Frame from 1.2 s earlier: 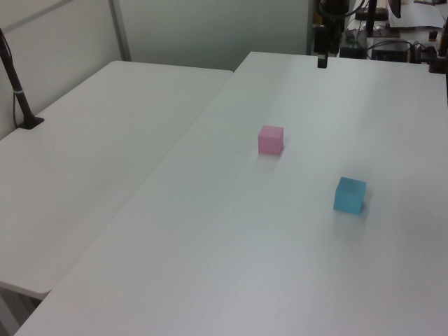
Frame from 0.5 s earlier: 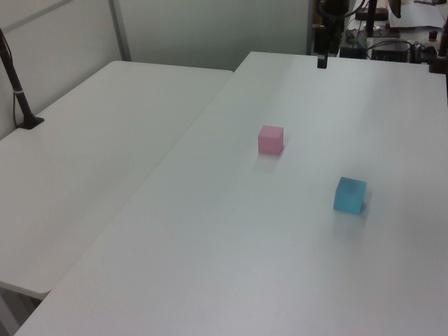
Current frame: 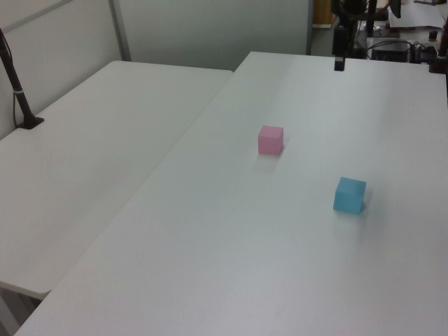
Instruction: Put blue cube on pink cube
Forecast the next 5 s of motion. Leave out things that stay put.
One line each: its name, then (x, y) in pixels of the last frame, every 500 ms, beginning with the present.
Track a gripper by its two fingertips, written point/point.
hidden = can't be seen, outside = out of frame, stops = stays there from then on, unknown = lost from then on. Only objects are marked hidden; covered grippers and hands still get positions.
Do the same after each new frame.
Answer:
blue cube: (350, 195) (350, 195) (350, 195) (350, 195) (350, 195) (350, 195) (350, 189) (353, 140) (347, 81) (319, 67) (292, 86)
gripper: (346, 55)/(337, 70) (370, 72)/(368, 89) (371, 124)/(367, 144) (359, 165)/(353, 186) (353, 174)/(346, 195) (353, 185)/(346, 205) (350, 192)/(346, 206) (354, 137)/(351, 150) (354, 83)/(350, 94) (318, 63)/(314, 71) (294, 81)/(289, 90)

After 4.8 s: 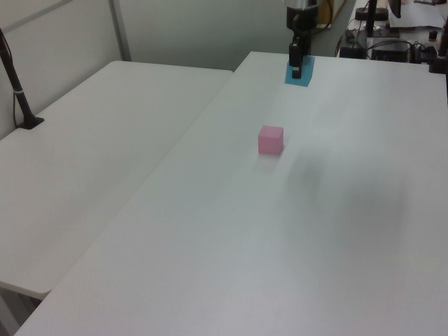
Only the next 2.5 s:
blue cube: (300, 71) (283, 102) (274, 120) (271, 122) stops
gripper: (303, 69)/(298, 78) (284, 101)/(279, 110) (276, 117)/(271, 127) (274, 121)/(268, 130) (275, 118)/(267, 130) (272, 105)/(263, 120)

